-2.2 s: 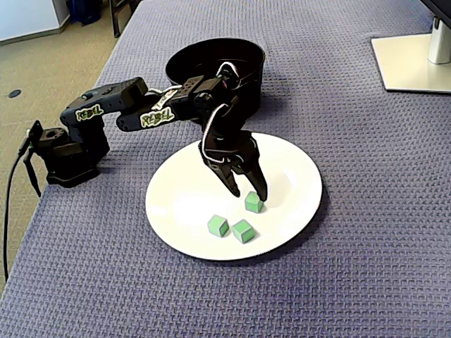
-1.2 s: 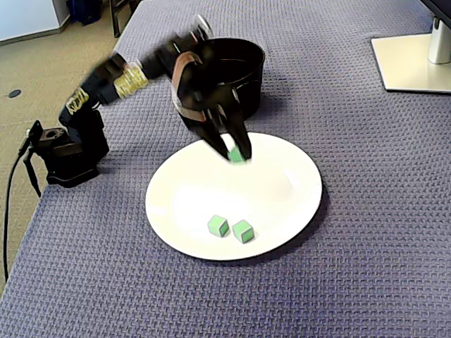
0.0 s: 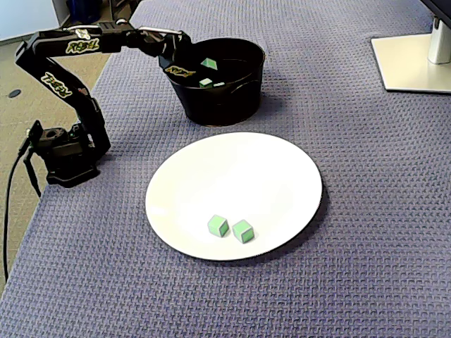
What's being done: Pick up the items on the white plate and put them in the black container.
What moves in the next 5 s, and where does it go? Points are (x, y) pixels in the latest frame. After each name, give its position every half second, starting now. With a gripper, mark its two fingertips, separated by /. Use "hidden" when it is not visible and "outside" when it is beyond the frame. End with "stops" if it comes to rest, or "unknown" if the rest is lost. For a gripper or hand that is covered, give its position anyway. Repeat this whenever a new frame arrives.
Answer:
green cube: (218, 226) (218, 226) (218, 226) (218, 226) (218, 226) (218, 226) (218, 226) (224, 142) (228, 75) (220, 75) (213, 75)
gripper: (217, 72)/(217, 71) (221, 60)/(223, 44) (202, 98)/(217, 83) (191, 188)/(210, 174) (196, 221)/(217, 207) (207, 235)/(228, 220) (214, 238)/(227, 229) (215, 236)/(217, 234) (230, 36)/(232, 33) outside (217, 70)/(218, 68)

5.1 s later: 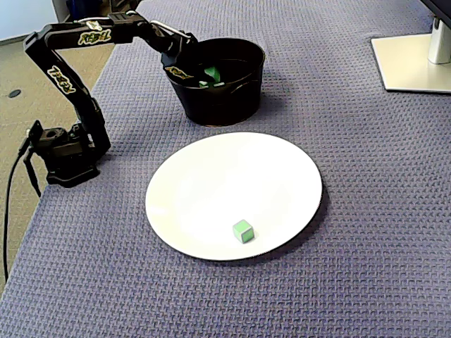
green cube: (211, 75) (217, 84) stops
green cube: (243, 231) (243, 231) (243, 231) (243, 231) (243, 231) (241, 232) (234, 233) hidden hidden hidden hidden
gripper: (215, 80)/(216, 76) (212, 58)/(219, 41) (198, 101)/(219, 83) (207, 207)/(232, 194) (221, 236)/(244, 223) (230, 247)/(251, 234) (233, 248)/(235, 246) (236, 196)/(239, 194) outside (230, 20)/(230, 18) (215, 83)/(213, 78)

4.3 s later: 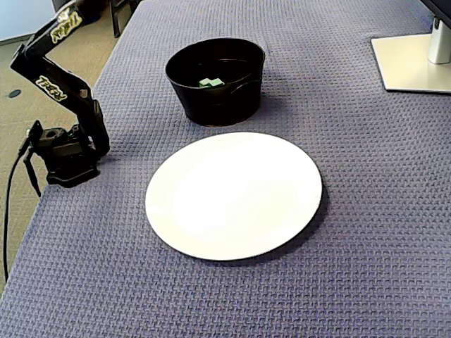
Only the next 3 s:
gripper: outside (219, 68)/(218, 66) (214, 62)/(212, 49) (167, 50)/(167, 46) (158, 139)/(159, 138) (142, 159)/(142, 158) (141, 160)/(142, 157)

